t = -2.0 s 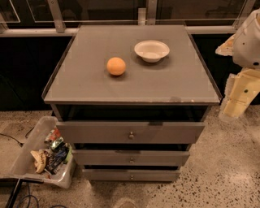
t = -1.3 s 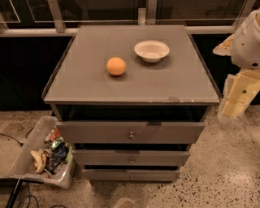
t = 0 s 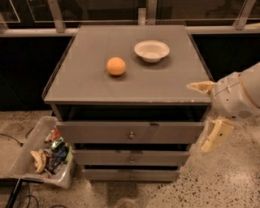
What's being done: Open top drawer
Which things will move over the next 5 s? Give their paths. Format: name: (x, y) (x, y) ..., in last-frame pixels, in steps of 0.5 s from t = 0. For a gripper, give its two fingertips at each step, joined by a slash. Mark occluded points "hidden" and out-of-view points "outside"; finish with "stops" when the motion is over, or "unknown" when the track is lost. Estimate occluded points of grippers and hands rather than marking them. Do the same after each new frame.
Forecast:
robot gripper with tan fingers: (187, 86)/(203, 151) (174, 97)/(189, 160) (170, 105)/(184, 165) (170, 112)/(182, 168) (171, 118)/(180, 171) (167, 119)/(175, 169) (162, 119)/(171, 168) (161, 117)/(168, 165) (160, 115)/(167, 160) (159, 118)/(163, 152) (159, 120)/(159, 139)

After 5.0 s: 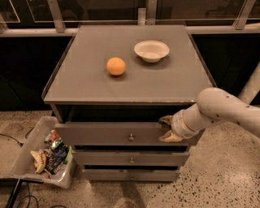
gray top drawer: (130, 120) (130, 122) (130, 125) (130, 128) (130, 130) (130, 131) (130, 134) (130, 137) stops
robot gripper with tan fingers: (159, 120)/(159, 139) (158, 123)/(159, 138) (158, 126)/(159, 141) (159, 129)/(160, 144) (161, 131)/(162, 147) (161, 132)/(162, 147) (163, 137)/(163, 154) (164, 140)/(164, 157) (164, 142)/(164, 158) (164, 142)/(165, 160) (165, 142)/(166, 164)

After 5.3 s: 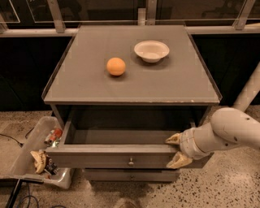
gray top drawer: (130, 138) (130, 140) (130, 144) (130, 147) (130, 147) (130, 147) (130, 147) (129, 149) (130, 153) (129, 154) (129, 156)
robot gripper with tan fingers: (165, 141)/(167, 166) (165, 146)/(166, 163) (166, 154)/(166, 171) (167, 158)/(167, 176) (167, 158)/(167, 177) (167, 158)/(167, 177) (167, 155)/(169, 182) (167, 160)/(168, 182) (171, 167)/(170, 188) (171, 170)/(170, 190) (171, 172)/(171, 193)

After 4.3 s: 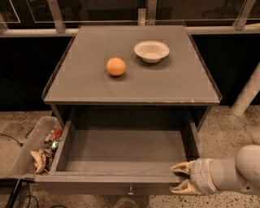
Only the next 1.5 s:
robot gripper with tan fingers: (171, 169)/(170, 189) (171, 171)/(171, 192) (171, 172)/(171, 193) (173, 168)/(173, 197)

